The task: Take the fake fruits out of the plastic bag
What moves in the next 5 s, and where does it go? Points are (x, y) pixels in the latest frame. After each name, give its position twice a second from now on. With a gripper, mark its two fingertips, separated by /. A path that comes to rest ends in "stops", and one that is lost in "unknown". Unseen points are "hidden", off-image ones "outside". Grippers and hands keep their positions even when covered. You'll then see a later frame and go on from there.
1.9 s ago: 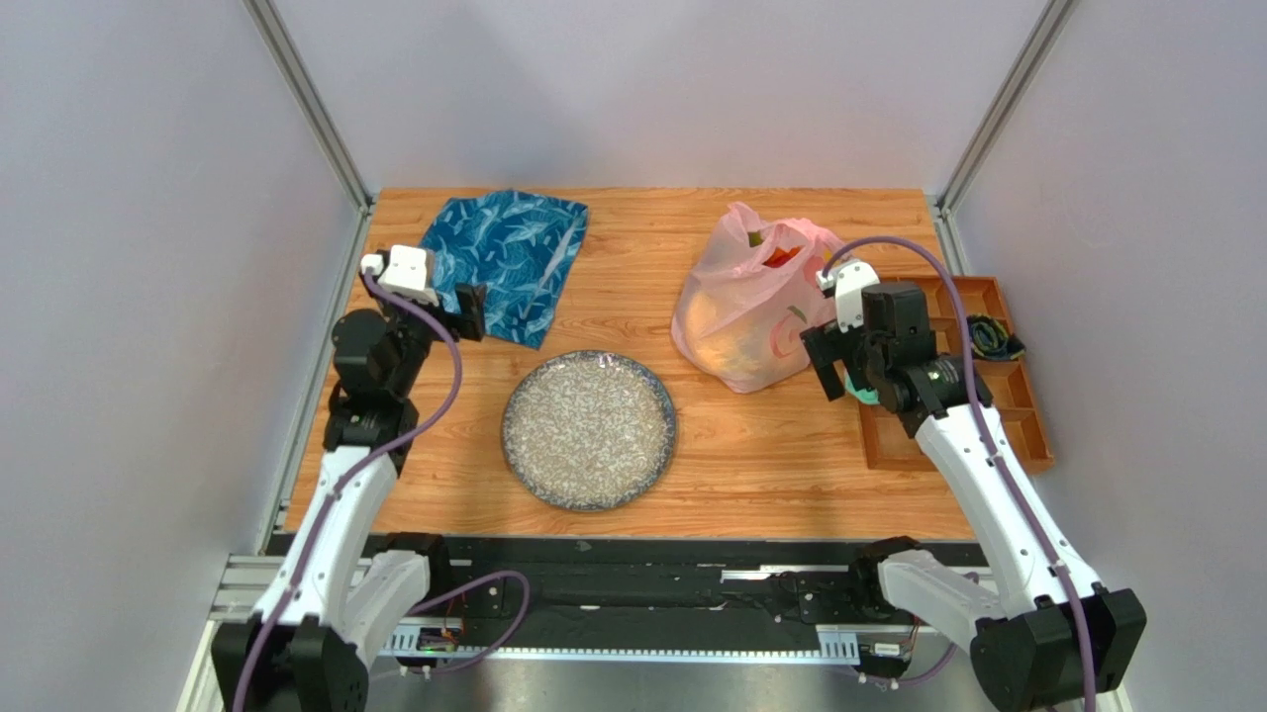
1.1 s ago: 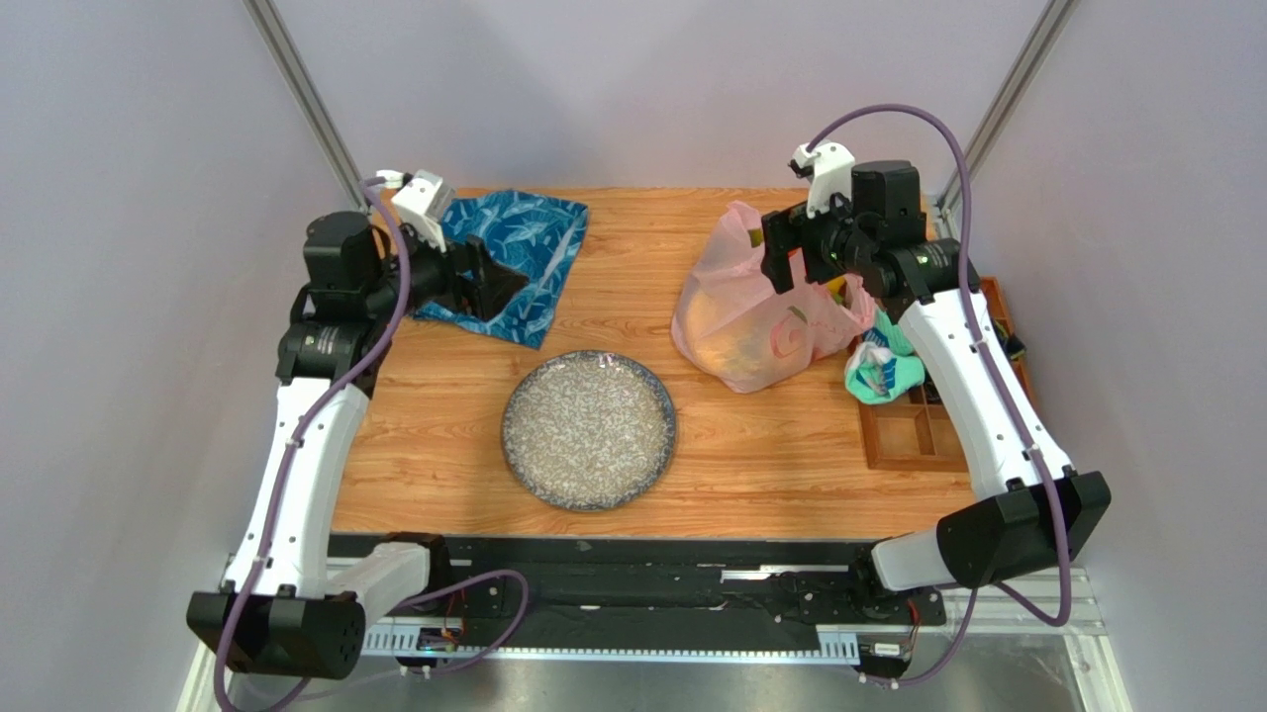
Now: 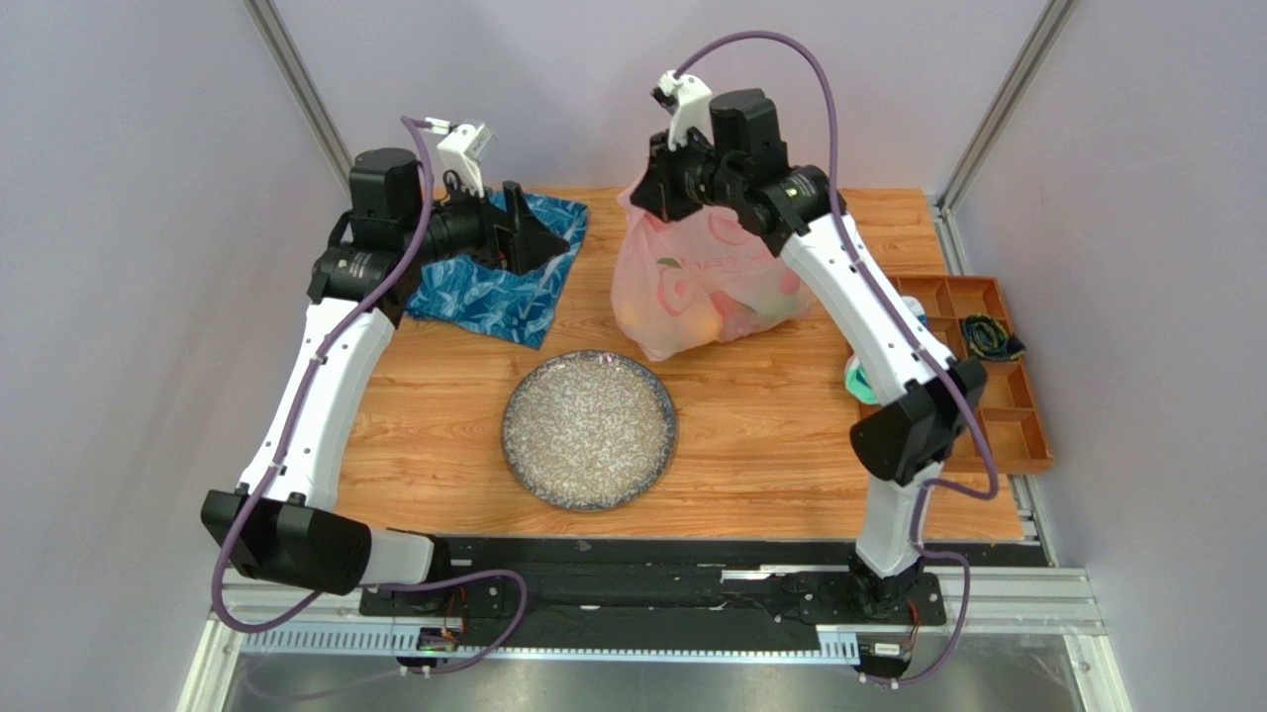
pink plastic bag: (709, 277) (671, 316) (671, 316) (673, 282) (696, 246) (692, 317) (694, 319) (687, 325) stops
yellow lemon: hidden hidden hidden hidden hidden (669, 342) (667, 342) (664, 344) (668, 346) (668, 345) (669, 306)
yellow banana: hidden hidden hidden hidden (655, 223) (676, 288) (669, 295) hidden hidden hidden hidden
robot's left gripper: (532, 231)/(568, 243) (533, 221)/(571, 235) (596, 234)/(626, 249) (630, 170)/(630, 170) (617, 164)/(617, 164) (611, 322)/(611, 322) (621, 308)/(621, 308) (602, 350)/(602, 350) (597, 360)/(598, 361) (593, 362)/(595, 362) (598, 346)/(600, 346)
robot's right gripper: (633, 199)/(633, 199) (611, 244)/(658, 214) (670, 285)/(714, 237) (726, 168)/(727, 167) (781, 183)/(781, 183) (775, 303)/(820, 283) (675, 286)/(688, 270) (707, 397)/(717, 381) (659, 338)/(681, 297) (670, 373)/(678, 335) (682, 330)/(692, 295)

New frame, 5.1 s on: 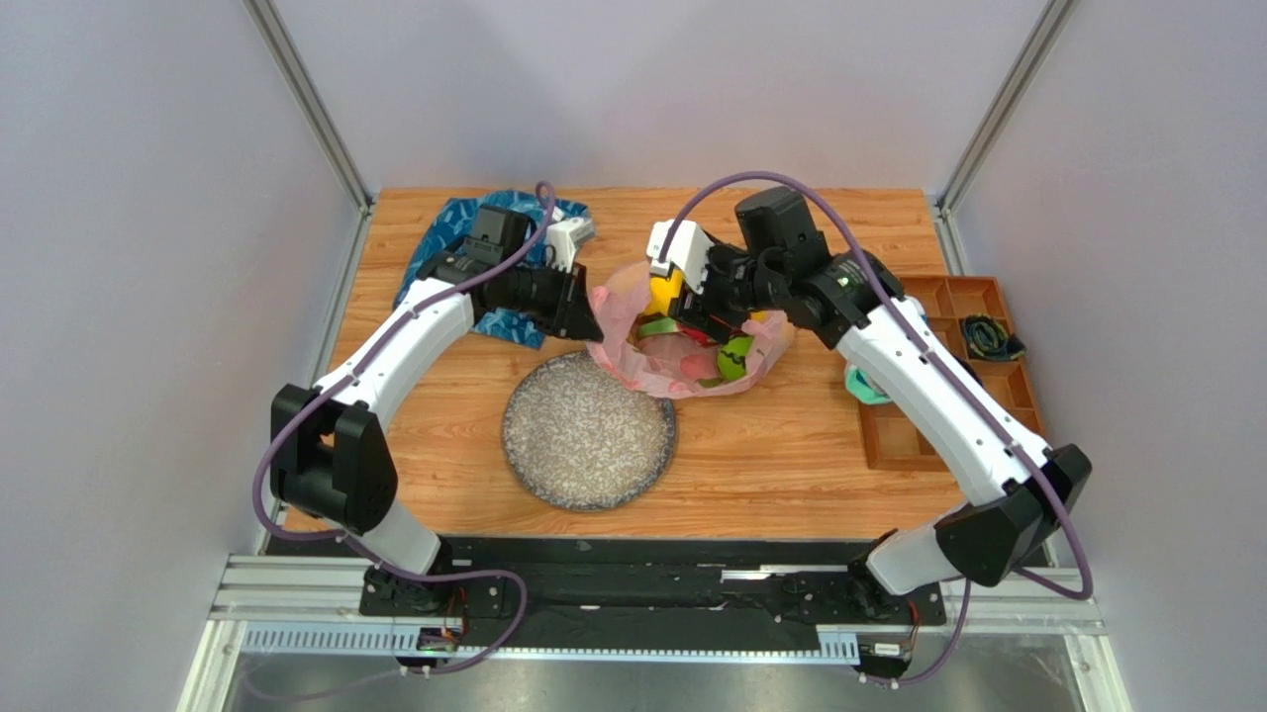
yellow lemon: (669, 291) (616, 399) (586, 411) (575, 404) (548, 410) (542, 413) (558, 408) (545, 413) (559, 408) stops
robot's left gripper: (602, 337)/(603, 338) (605, 303)/(606, 303) (596, 296)/(597, 296) (591, 304)/(592, 304) (594, 332)/(594, 332) (602, 376)/(602, 376) (598, 381)/(598, 381) (597, 378)/(597, 378) (596, 373)/(596, 373) (597, 359)/(597, 359) (596, 360)/(596, 360)
robot's right gripper: (682, 323)/(692, 283) (634, 424)/(633, 388) (589, 410)/(596, 378) (606, 422)/(616, 369) (663, 326)/(671, 309) (748, 400)/(754, 388) (710, 339)/(725, 317) (735, 376)/(755, 341) (748, 367)/(754, 354) (703, 332)/(710, 314) (736, 359)/(742, 345)

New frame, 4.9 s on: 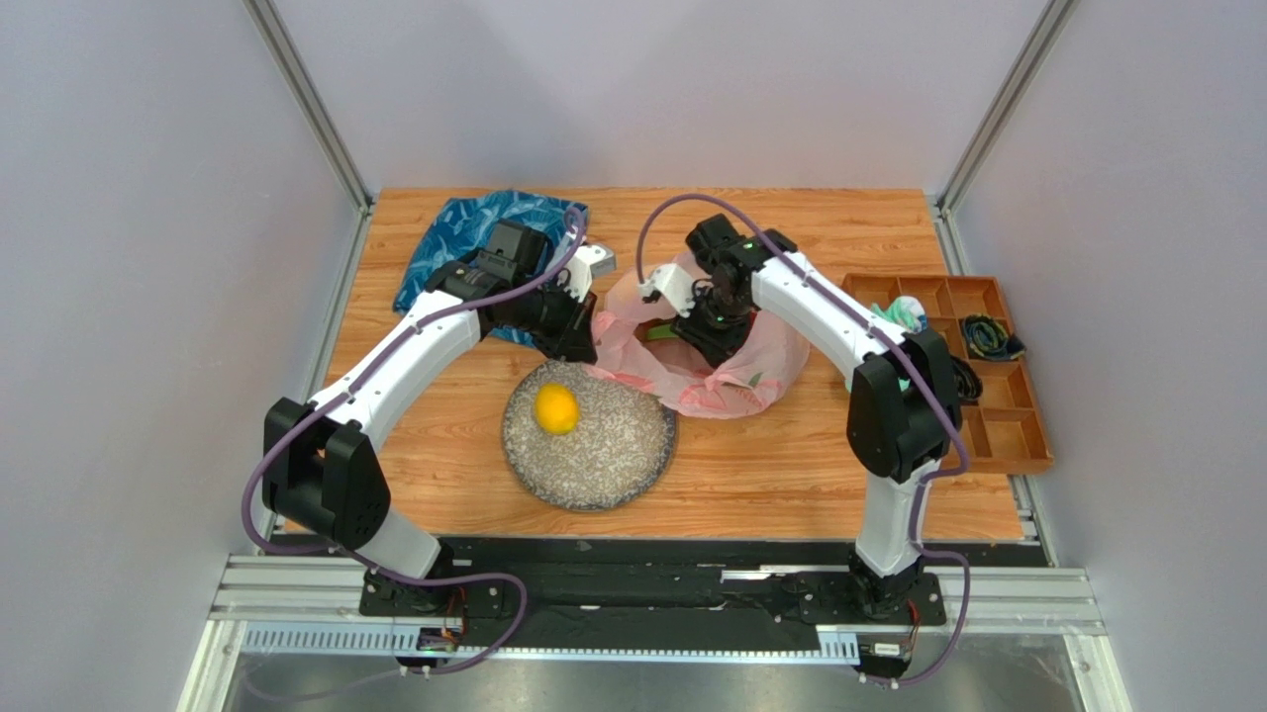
pink plastic bag: (701, 340) (734, 334) (728, 338) (717, 341) (713, 342) (714, 345) (720, 344) (715, 330) (710, 342) stops
small green watermelon: hidden (756, 368) (756, 368) (756, 378) (758, 382) (742, 376) (694, 349) (620, 423) (644, 411) (636, 404) (604, 409)
red dragon fruit: (707, 332) (724, 342) (721, 344) hidden hidden hidden (737, 341) stops
robot's left gripper: (596, 360)/(596, 360) (618, 381)/(618, 381) (620, 384)/(620, 384) (616, 391)/(616, 391) (614, 393)/(614, 393) (614, 393)/(614, 393) (614, 376)/(614, 376) (617, 345)/(617, 345) stops
robot's right gripper: (716, 364)/(722, 351) (813, 354)/(825, 329) (738, 378)/(743, 365) (733, 392)/(741, 371) (742, 393)/(757, 356) (750, 393)/(763, 361) (667, 364)/(676, 324) (603, 436)/(606, 399) (606, 390)/(626, 329) (708, 354)/(720, 303) (720, 366)/(717, 311)

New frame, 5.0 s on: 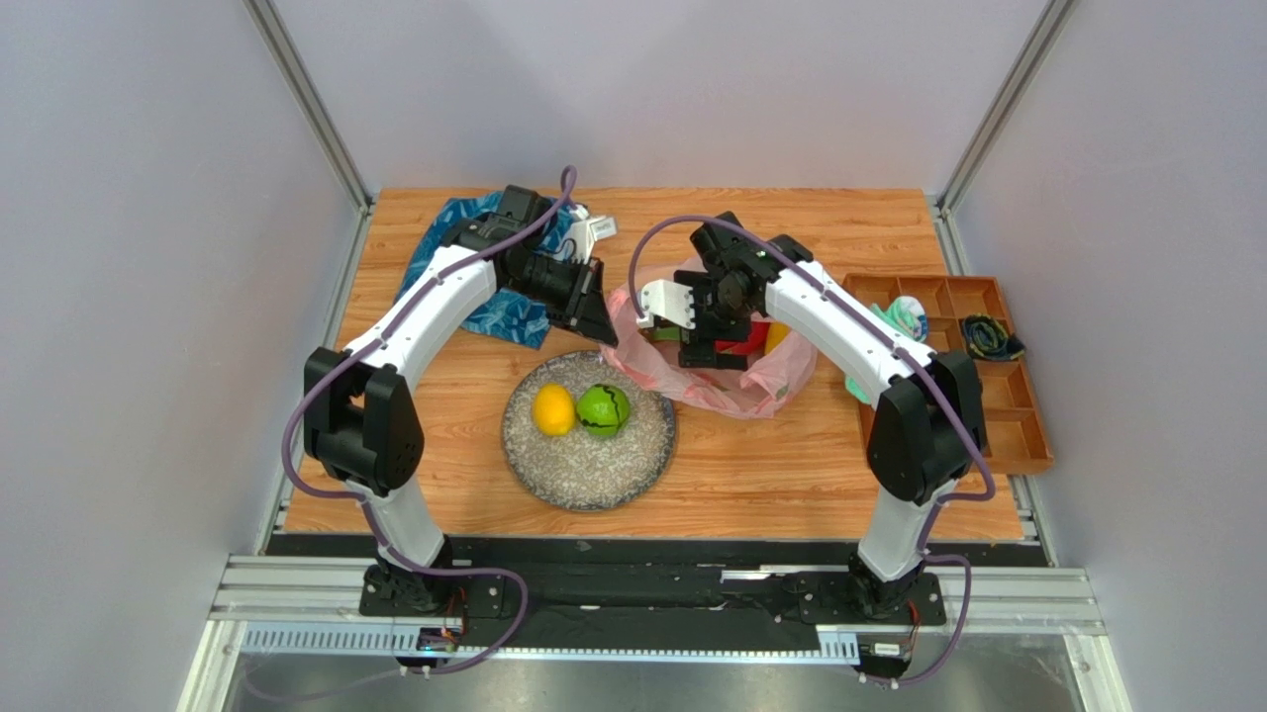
pink plastic bag: (713, 344) (713, 342) (713, 344) (715, 342) (716, 338) (709, 320) (726, 320) (726, 320) (719, 330) stops
small green watermelon: (604, 409) (610, 433) (611, 445) (612, 443) (604, 445) (606, 447) (553, 463) (574, 459) (594, 477) (603, 477) (609, 460)
red dragon fruit: (729, 338) (731, 340) (726, 340) (714, 336) (704, 334) (641, 411) (612, 382) (600, 388) stops
robot's left gripper: (618, 344)/(618, 344) (619, 341)/(619, 341) (622, 330)/(622, 330) (622, 337)/(622, 337) (625, 328)/(625, 328) (643, 291)/(643, 291) (636, 294)/(636, 294) (631, 299)/(631, 299) (630, 311)/(630, 311) (619, 317)/(619, 317) (620, 326)/(620, 326)
robot's right gripper: (720, 366)/(716, 312) (727, 388)/(718, 339) (723, 367)/(715, 315) (739, 349)/(731, 304) (727, 348)/(726, 296) (661, 442)/(650, 390) (612, 407)/(612, 358) (607, 408)/(612, 354) (684, 320)/(699, 282) (698, 344)/(716, 315) (741, 317)/(771, 288)

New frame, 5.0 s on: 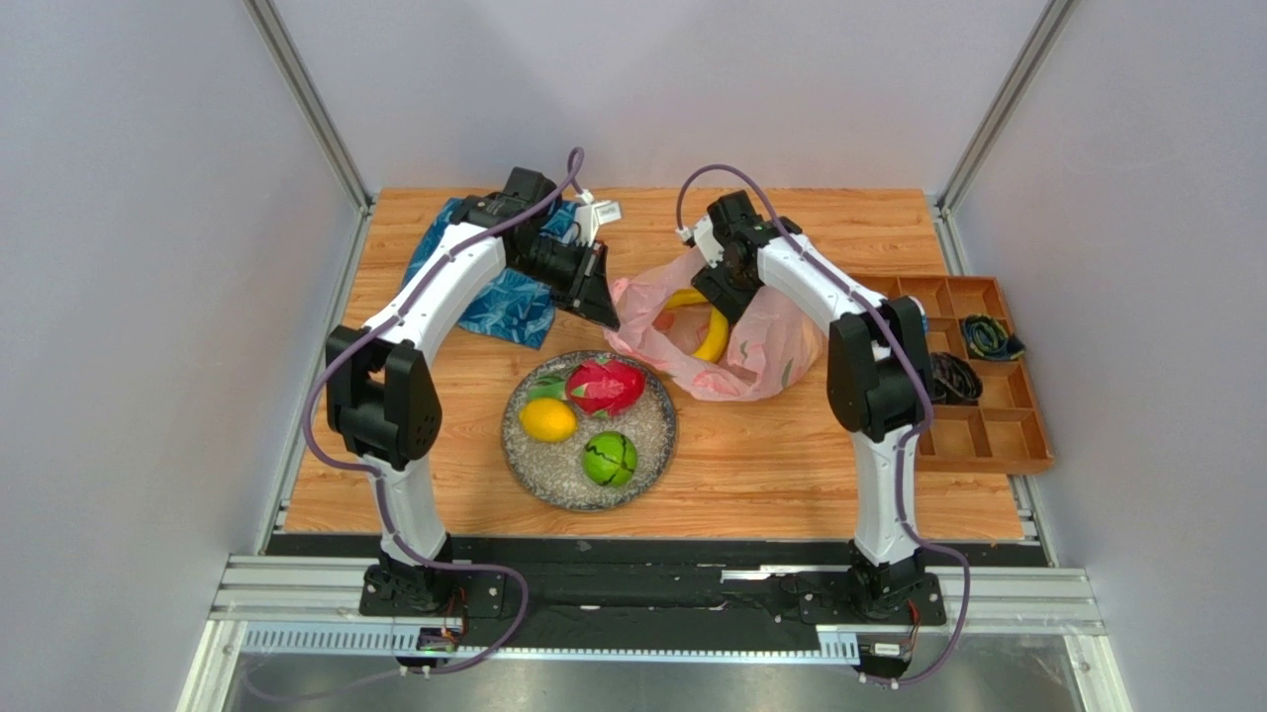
pink plastic bag: (719, 328) (721, 322) (719, 317) (713, 307) (715, 308) (713, 318) (701, 335) stops
small green watermelon: (610, 459) (608, 461) (610, 458) (608, 461) (599, 467) (571, 467) (566, 467) (577, 470) (573, 473) (575, 472) (571, 463)
green-orange mango: hidden (731, 309) (685, 318) (648, 412) (644, 428) (628, 435) stops
yellow banana: (713, 334) (705, 332) (699, 325) (679, 294) (687, 292) (666, 300) (684, 351) (685, 352) (686, 350) (687, 345) (702, 345)
robot's left gripper: (619, 327)/(619, 327) (623, 331)/(623, 331) (622, 301)/(622, 301) (618, 303)/(618, 303) (608, 310)/(608, 310) (610, 310)/(610, 310) (606, 339)/(606, 339) (606, 367)/(606, 367) stops
robot's right gripper: (741, 317)/(771, 289) (721, 327)/(741, 305) (673, 348)/(683, 317) (651, 426)/(661, 397) (630, 450)/(648, 404) (686, 394)/(713, 341) (723, 420)/(744, 394) (706, 341)/(733, 320) (674, 352)/(703, 342) (673, 339)/(706, 339) (698, 341)/(712, 340)

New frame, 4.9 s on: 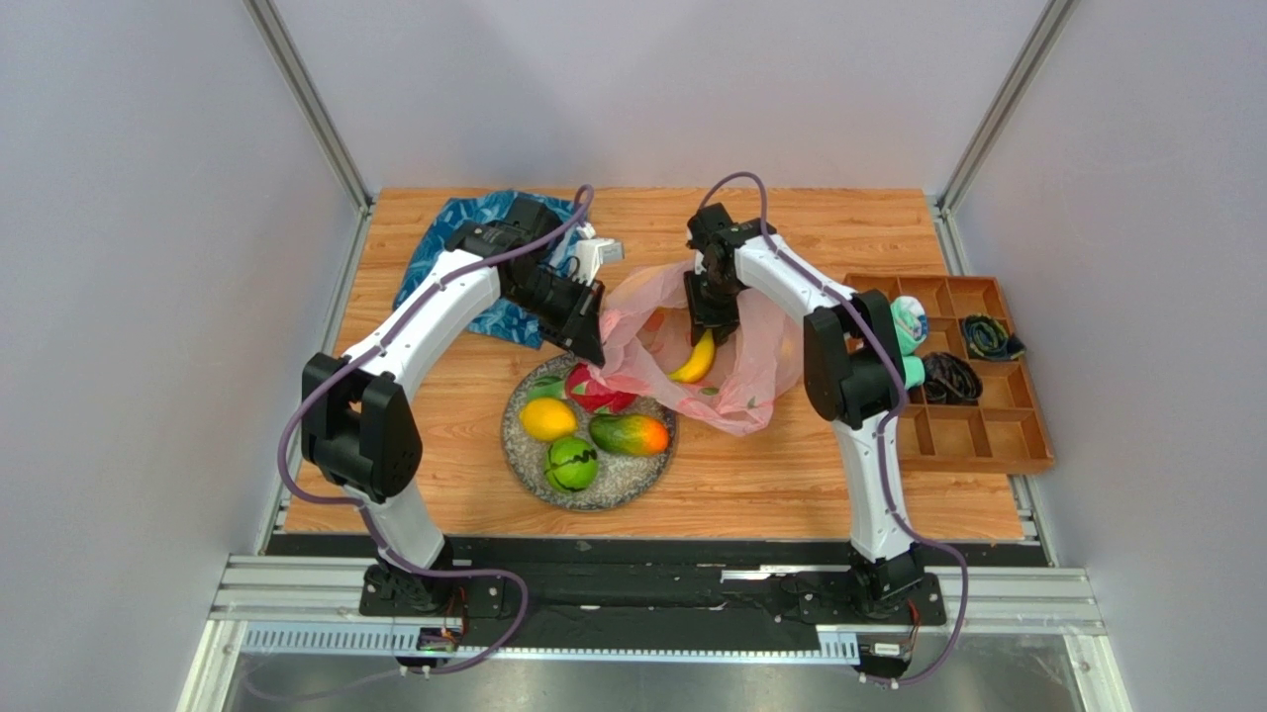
pink plastic bag: (703, 346) (711, 332) (709, 336) (711, 322) (703, 307) (700, 308) (705, 304) (706, 302) (703, 303) (701, 314) (703, 328)
red dragon fruit: (598, 384) (598, 384) (598, 384) (598, 384) (598, 384) (596, 387) (592, 402) (590, 409) (584, 425) stops
green-orange mango: (628, 435) (628, 435) (628, 435) (628, 435) (628, 435) (627, 438) (624, 451) (627, 456) (630, 473) stops
yellow banana: (701, 350) (709, 303) (691, 369) (656, 409) (675, 367) (664, 365) (650, 388) (637, 388) (618, 386) stops
yellow banana: hidden (683, 289) hidden (699, 279) hidden hidden (676, 271) (674, 271) hidden (657, 287) (663, 299)
robot's left gripper: (604, 364)/(604, 364) (619, 330)/(619, 330) (623, 327)/(623, 327) (620, 318)/(620, 318) (601, 278)/(601, 278) (590, 271)/(590, 271) (620, 240)/(620, 240) (628, 253)/(628, 253) (628, 255)/(628, 255) (621, 295)/(621, 295) (608, 321)/(608, 321)
robot's right gripper: (698, 342)/(711, 342) (706, 290)/(721, 287) (682, 359)/(692, 350) (650, 401)/(657, 386) (658, 353)/(665, 339) (645, 353)/(651, 339) (630, 384)/(634, 368) (612, 371)/(616, 355) (637, 375)/(647, 329) (672, 312)/(680, 299) (746, 393)/(752, 383)

